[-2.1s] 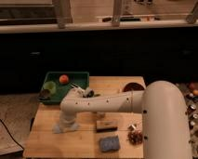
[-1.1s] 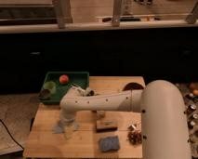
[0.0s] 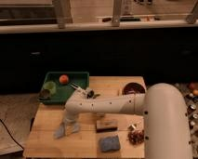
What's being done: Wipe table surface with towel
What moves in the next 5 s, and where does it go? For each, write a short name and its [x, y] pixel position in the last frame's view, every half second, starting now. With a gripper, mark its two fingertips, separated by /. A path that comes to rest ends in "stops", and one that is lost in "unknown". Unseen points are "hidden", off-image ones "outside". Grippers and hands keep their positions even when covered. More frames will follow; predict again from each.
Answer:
light grey towel: [67, 129] [69, 126] [71, 125] [70, 120] [60, 120] [58, 126] [62, 128] [64, 121] [62, 122] [60, 128] [63, 130]
robot's right gripper: [65, 131]/[64, 127] [65, 129]/[65, 128] [68, 128]/[68, 127] [68, 123]/[67, 122] [56, 124]/[55, 122] [50, 137]/[49, 136] [60, 136]/[59, 135] [62, 127]/[61, 126] [51, 125]/[50, 124] [47, 135]/[46, 134] [61, 136]/[60, 135]

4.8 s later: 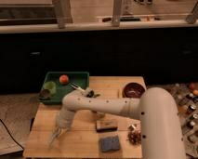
light grey towel: [59, 131] [65, 127] [58, 122] [52, 122] [58, 130] [64, 132] [66, 123] [60, 124] [59, 126] [64, 124] [68, 123]
robot's right gripper: [55, 137]/[54, 136] [64, 131]/[63, 130] [59, 123]/[58, 122] [45, 128]/[44, 127] [50, 138]/[49, 137] [61, 140]/[60, 139] [64, 127]/[63, 126] [54, 128]/[53, 127] [55, 135]/[54, 135] [62, 137]/[61, 136] [67, 131]/[66, 130]

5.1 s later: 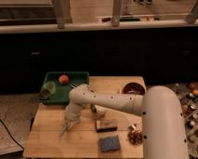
light grey towel: [69, 123] [64, 121] stops
robot's right gripper: [66, 129]/[65, 128] [62, 126]/[61, 125] stops

